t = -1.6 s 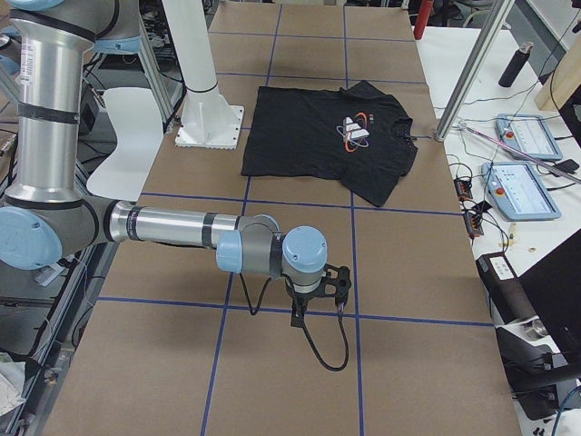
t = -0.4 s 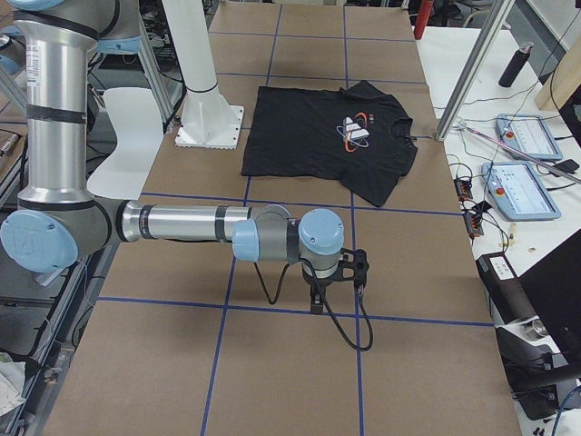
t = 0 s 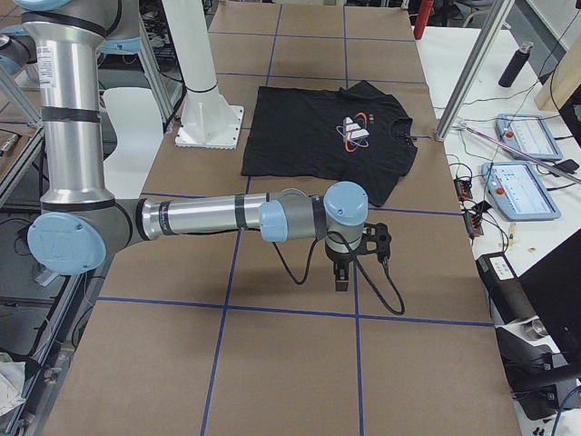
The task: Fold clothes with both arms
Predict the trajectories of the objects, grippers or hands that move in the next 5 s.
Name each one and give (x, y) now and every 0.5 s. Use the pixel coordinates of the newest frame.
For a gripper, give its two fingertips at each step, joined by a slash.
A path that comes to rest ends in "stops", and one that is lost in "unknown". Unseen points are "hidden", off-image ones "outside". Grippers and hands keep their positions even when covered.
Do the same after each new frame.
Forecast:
robot's left gripper: outside outside/(357, 2) outside/(362, 3) (368, 1)/(363, 8) (370, 7)/(367, 13) stops
robot's right gripper: (339, 253)/(340, 285) (356, 223)/(361, 251) (360, 208)/(369, 234) (374, 191)/(384, 214) (382, 180)/(392, 201) (380, 182)/(387, 201) (377, 184)/(384, 202) (375, 191)/(382, 209) (375, 196)/(380, 210) (375, 198)/(379, 210) (376, 203)/(378, 207)

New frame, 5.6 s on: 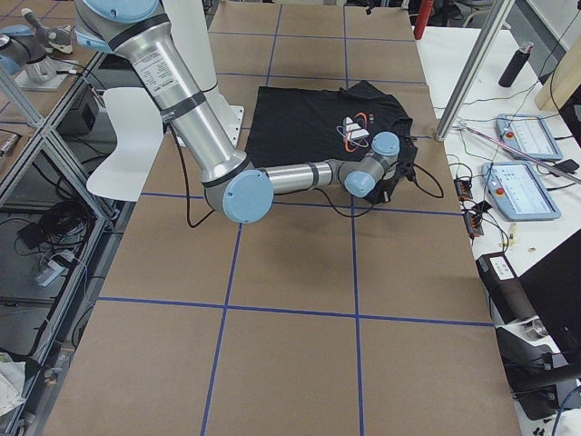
robot's left gripper: (372, 10)/(370, 15) (373, 10)/(370, 15) (372, 10)/(370, 15) (372, 10)/(370, 15) (372, 10)/(369, 15) (372, 10)/(369, 16) (372, 10)/(369, 16) (372, 19)/(371, 23) (372, 46)/(372, 50) (368, 69)/(368, 74) (367, 77)/(367, 83)
robot's right gripper: (380, 199)/(380, 199) (380, 177)/(380, 177) (373, 156)/(373, 156) (371, 137)/(371, 138) (381, 138)/(381, 138) (382, 128)/(382, 128) (382, 124)/(384, 131) (392, 112)/(395, 130) (400, 112)/(404, 133) stops

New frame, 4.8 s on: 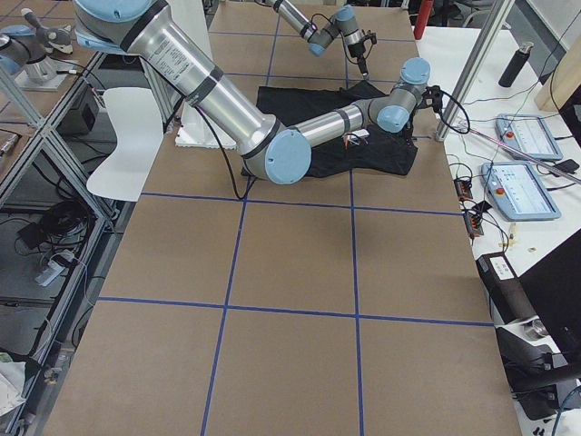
robot's left gripper: (367, 75)/(367, 81) (367, 78)/(367, 83) (367, 79)/(367, 83) (367, 79)/(367, 83) (367, 80)/(367, 84) (366, 81)/(367, 84) (366, 81)/(367, 83) (367, 82)/(367, 82) (369, 80)/(370, 80) (370, 90)/(370, 90) (372, 104)/(372, 104)

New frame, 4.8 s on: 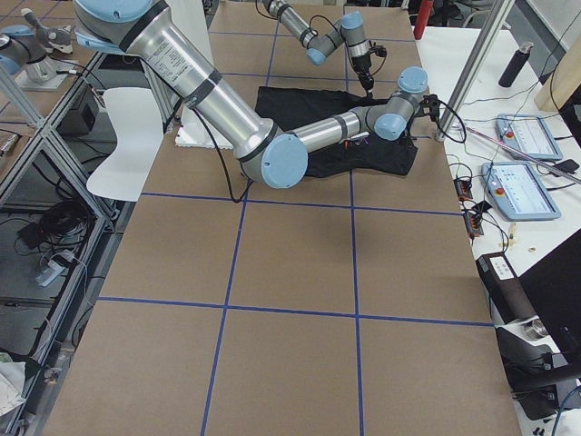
robot's left gripper: (371, 98)/(371, 99) (372, 106)/(372, 106) (372, 106)/(373, 106) (369, 97)/(376, 100) (353, 84)/(359, 86) (328, 64)/(333, 65) (317, 55)/(321, 56) stops
robot's right gripper: (399, 122)/(402, 143) (399, 123)/(402, 145) (399, 125)/(402, 146) (397, 124)/(399, 145) (381, 128)/(381, 150) (355, 151)/(354, 173) (317, 159)/(313, 181) (276, 155)/(273, 176) (250, 156)/(247, 175) (247, 161)/(244, 179) (247, 164)/(244, 179)

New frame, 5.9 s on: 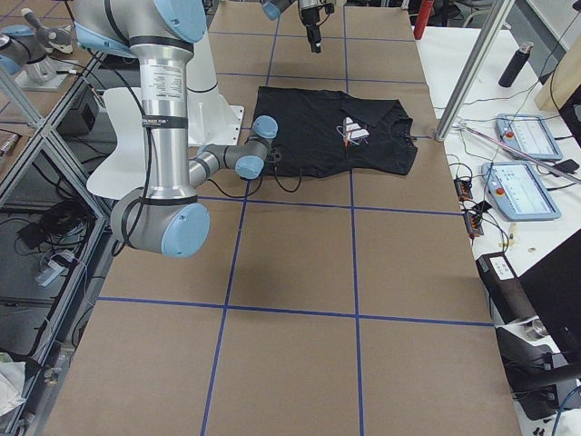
robot's left gripper: (315, 53)/(319, 54) (315, 53)/(319, 54) (315, 53)/(319, 54) (311, 56)/(314, 58) (289, 71)/(291, 75) (272, 79)/(274, 85) (264, 83)/(267, 89) (263, 85)/(265, 91) stops
robot's right gripper: (245, 166)/(243, 178) (244, 168)/(242, 177) (243, 170)/(243, 171) (246, 162)/(245, 162) (250, 150)/(250, 151) (253, 144)/(253, 145) stops

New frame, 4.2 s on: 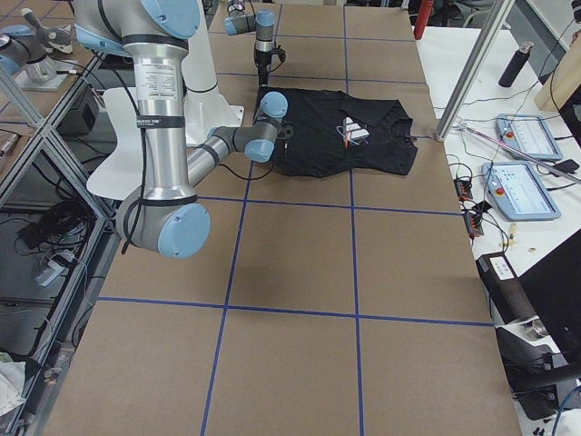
black printed T-shirt: (330, 133) (330, 133) (330, 133) (329, 131) (329, 130) (320, 130) (307, 129) (309, 129) (311, 129) (316, 128) (323, 127)
robot's left gripper: (262, 87)/(263, 92) (260, 88)/(262, 93) (260, 89)/(261, 93) (260, 90)/(261, 92) (260, 87)/(260, 87) (256, 75)/(256, 76) (249, 69)/(249, 69) (241, 65)/(241, 65) (255, 63)/(255, 63) (287, 56)/(287, 56) (316, 59)/(316, 59)
robot's right gripper: (255, 143)/(255, 143) (256, 143)/(256, 144) (256, 143)/(256, 143) (257, 143)/(256, 143) (256, 140)/(256, 140) (244, 133)/(244, 134) (224, 137)/(224, 137) (216, 143)/(216, 144) (240, 146)/(240, 147) (276, 143)/(276, 144) (304, 149)/(304, 150)

